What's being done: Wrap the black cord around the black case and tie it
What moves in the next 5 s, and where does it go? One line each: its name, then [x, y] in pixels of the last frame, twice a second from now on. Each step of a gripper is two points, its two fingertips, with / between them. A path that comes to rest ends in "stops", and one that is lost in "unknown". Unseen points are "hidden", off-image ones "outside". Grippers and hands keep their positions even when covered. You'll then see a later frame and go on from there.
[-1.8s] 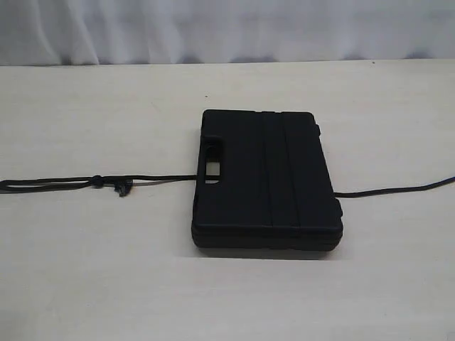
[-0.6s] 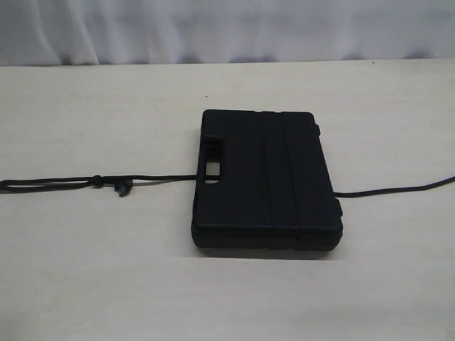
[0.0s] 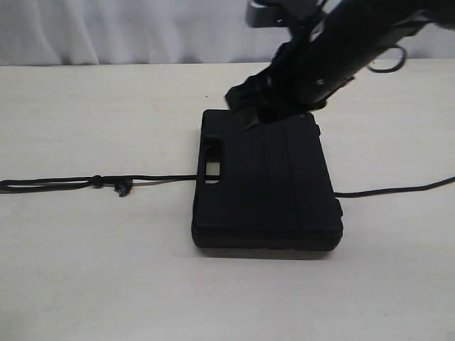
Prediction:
black plastic case: [266, 180] [266, 180] [266, 180] [268, 176] [270, 169] [273, 162] [294, 147] [319, 129] [330, 122] [336, 119] [337, 119]
black cord: [206, 178] [206, 178] [206, 178] [205, 178] [204, 177] [202, 176] [200, 175] [198, 173] [200, 171] stops
robot's right gripper: [240, 125]/[273, 117] [167, 144]/[200, 131] [186, 162]/[217, 151] [186, 172]/[215, 162] [197, 176]/[210, 172] [200, 162]/[210, 158] [228, 103]/[243, 98] [301, 66]/[317, 62] [317, 63]/[332, 59] [324, 63]/[340, 59] [325, 63]/[340, 59]

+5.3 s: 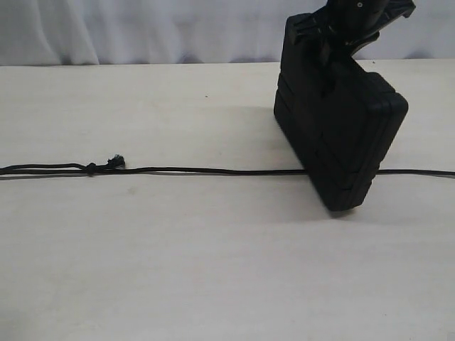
robot's left gripper: outside outside outside [73, 59]/[73, 59] outside [126, 87]/[126, 87] [266, 94]/[266, 94] [362, 76]/[362, 76] [385, 92]/[385, 92] [382, 93]/[382, 93] [382, 94]/[382, 94]

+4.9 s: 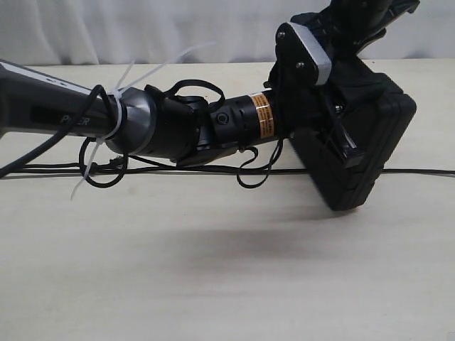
robot's left gripper: [382, 94]/[382, 94] [381, 95]/[381, 95] [374, 133]/[374, 133] [339, 120]/[339, 120] [273, 111]/[273, 111] [271, 122]/[271, 122] [271, 122]/[271, 122] [271, 122]/[271, 122] [270, 122]/[270, 122] [270, 122]/[270, 122] [260, 125]/[260, 125]
robot's right gripper: [328, 62]/[347, 57] [326, 63]/[345, 57] [328, 62]/[344, 57] [327, 61]/[343, 58] [327, 61]/[344, 58] [327, 61]/[344, 58] [326, 60]/[344, 57] [319, 59]/[343, 55] [318, 54]/[339, 51] stops

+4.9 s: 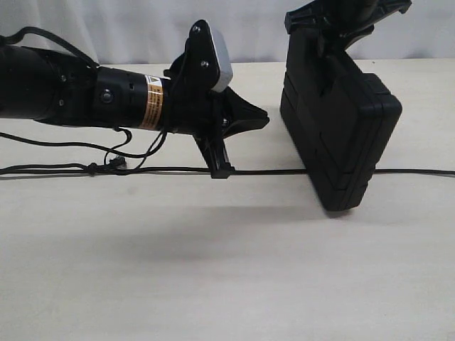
black cord: [203, 170] [203, 170] [204, 170] [205, 170] [222, 164] [266, 169] [276, 172] [286, 160] [298, 144] [314, 131] [330, 129]
robot's left gripper: [265, 122]/[265, 122] [155, 90]/[155, 90] [32, 159]/[32, 159] [92, 155]/[95, 185] [98, 168]/[99, 172] [186, 170]/[199, 162] [185, 170]/[188, 188] [195, 174]/[180, 198] [199, 182]/[197, 188] [235, 79]/[238, 86] [267, 70]/[270, 77]

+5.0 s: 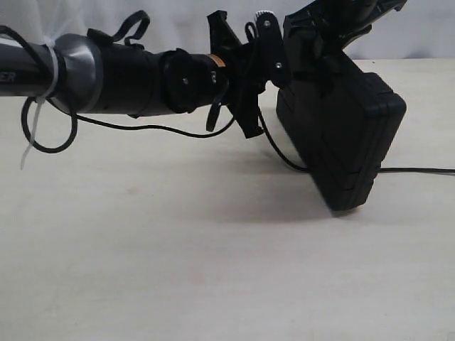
black cord: [330, 129] [350, 129] [350, 129] [345, 129] [340, 128] [336, 126] stops
robot's left gripper: [267, 70]/[270, 77] [304, 76]/[305, 83] [340, 76]/[341, 84] [328, 60]/[337, 96] [291, 74]/[300, 115] [280, 69]/[288, 109] [259, 56]/[272, 92] [282, 76]/[282, 77] [312, 84]/[312, 84] [293, 65]/[295, 96] [284, 63]/[284, 83]

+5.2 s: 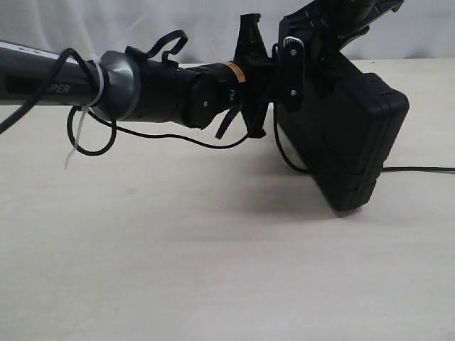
black plastic case: [337, 119] [338, 119] [338, 119] [336, 119] [336, 119] [332, 120] [326, 121] [293, 129] [259, 173] stops
black cord: [336, 125] [338, 128] [339, 128] [337, 124] [336, 124] [334, 124] [331, 125] [320, 134] [286, 169] [286, 165] [288, 156]
robot's left gripper: [284, 73]/[284, 74] [310, 91]/[310, 91] [325, 68]/[326, 82] [309, 59]/[317, 97] [243, 67]/[257, 96] [243, 90]/[255, 117] [240, 90]/[252, 117] [177, 77]/[193, 98] [197, 113]/[208, 135] [266, 152]/[267, 154] [272, 137]/[272, 139]
robot's right gripper: [314, 57]/[329, 53] [314, 57]/[330, 53] [315, 56]/[330, 53] [313, 56]/[329, 53] [311, 56]/[329, 52] [311, 53]/[330, 49] [294, 55]/[312, 52] [281, 56]/[299, 54] [302, 59]/[321, 57] [368, 105]/[387, 106] [363, 110]/[381, 112]

